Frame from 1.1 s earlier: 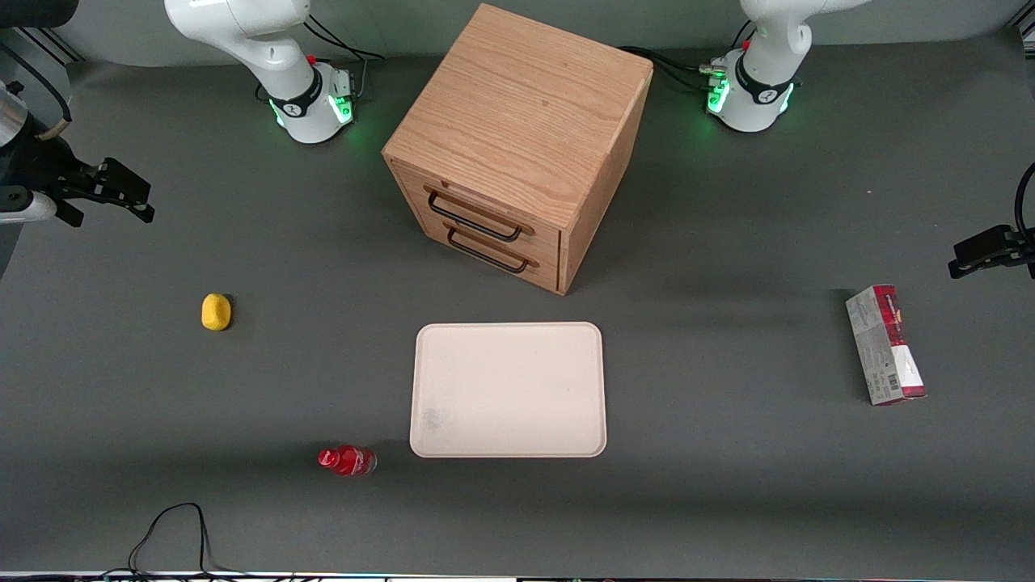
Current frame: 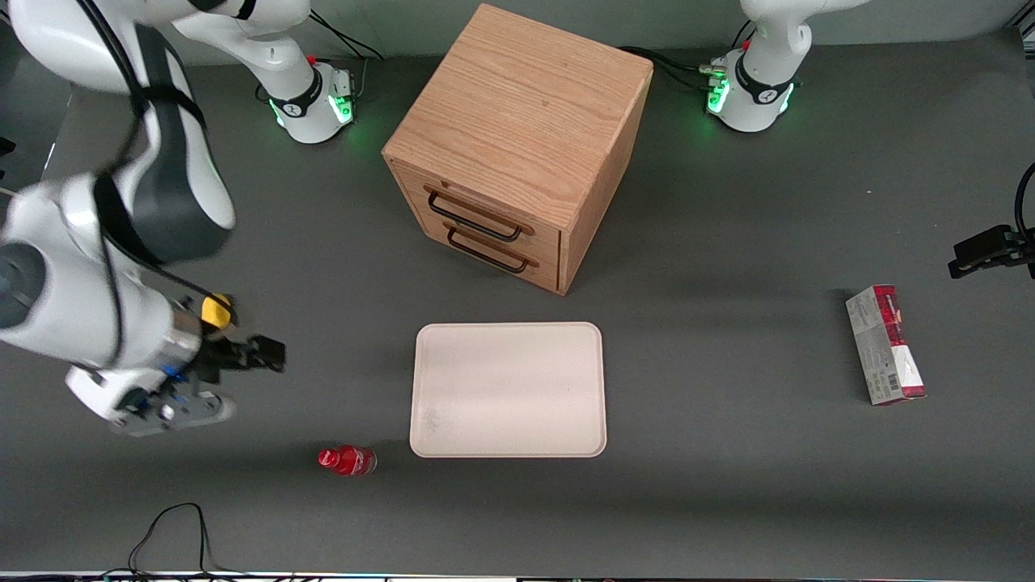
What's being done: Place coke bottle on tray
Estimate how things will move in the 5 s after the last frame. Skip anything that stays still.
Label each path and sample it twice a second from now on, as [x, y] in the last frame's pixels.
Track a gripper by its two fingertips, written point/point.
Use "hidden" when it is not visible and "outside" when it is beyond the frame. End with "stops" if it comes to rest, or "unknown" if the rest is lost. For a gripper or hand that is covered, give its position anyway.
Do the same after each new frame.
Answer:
red coke bottle: [348, 461] [348, 461] [348, 461] [348, 461] [341, 450] [344, 409] [380, 391] [430, 419] stops
left gripper: [285, 367]/[283, 346] [337, 426]/[337, 404] [345, 460]/[354, 432] [335, 471]/[346, 442] [324, 455]/[328, 442] [328, 414]/[331, 400] [367, 396]/[370, 382] [419, 425]/[423, 412] [405, 410]/[408, 393] [377, 386]/[378, 364] [351, 364]/[351, 336]

